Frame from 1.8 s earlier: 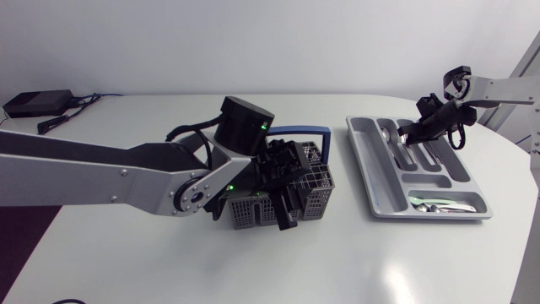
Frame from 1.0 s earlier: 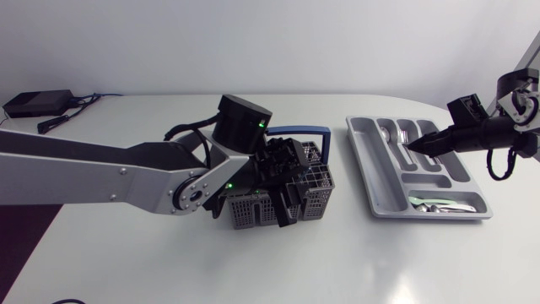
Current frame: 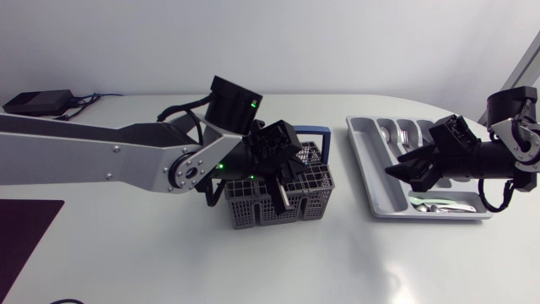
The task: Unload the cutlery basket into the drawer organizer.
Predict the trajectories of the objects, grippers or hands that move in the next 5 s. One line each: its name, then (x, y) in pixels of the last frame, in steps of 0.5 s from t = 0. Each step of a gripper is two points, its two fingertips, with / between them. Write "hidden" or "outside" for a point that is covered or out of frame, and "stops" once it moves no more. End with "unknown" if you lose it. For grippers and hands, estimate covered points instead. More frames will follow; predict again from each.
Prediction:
blue chopstick: hidden (300, 160) (307, 127) (312, 133) (317, 137) (318, 140) (321, 149) (377, 133) (394, 149) (381, 169) (375, 180)
robot's left gripper: (305, 175)/(305, 176) (309, 138)/(309, 138) (313, 103)/(313, 104) (310, 106)/(311, 106) (318, 112)/(318, 113) (319, 113)/(319, 113) (306, 97)/(323, 107) (250, 64)/(285, 87) (239, 167)/(257, 211) (235, 177)/(251, 218) (224, 167)/(240, 204)
robot's right gripper: (383, 172)/(397, 161) (370, 162)/(384, 146) (353, 159)/(365, 136) (332, 174)/(341, 150) (313, 169)/(319, 152) (311, 160)/(313, 156) (316, 165)/(316, 164) (369, 149)/(369, 149) (390, 160)/(390, 159) (380, 172)/(381, 172) (375, 175)/(384, 174)

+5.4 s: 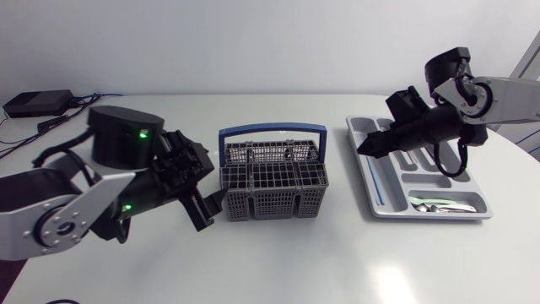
robot's left gripper: (207, 157)/(227, 196) (189, 151)/(211, 182) (203, 154)/(223, 184) (201, 150)/(220, 179) (197, 147)/(217, 176) (163, 123)/(192, 151) (114, 109)/(156, 135) (79, 110)/(131, 136) (69, 147)/(122, 165) (71, 183)/(119, 189) (73, 190)/(119, 193)
robot's right gripper: (357, 154)/(370, 151) (326, 171)/(339, 166) (323, 172)/(337, 166) (320, 171)/(334, 164) (320, 171)/(334, 164) (347, 159)/(371, 151) (384, 135)/(421, 121) (405, 143)/(448, 125) (425, 147)/(475, 128) (438, 159)/(494, 140) (431, 178)/(484, 169)

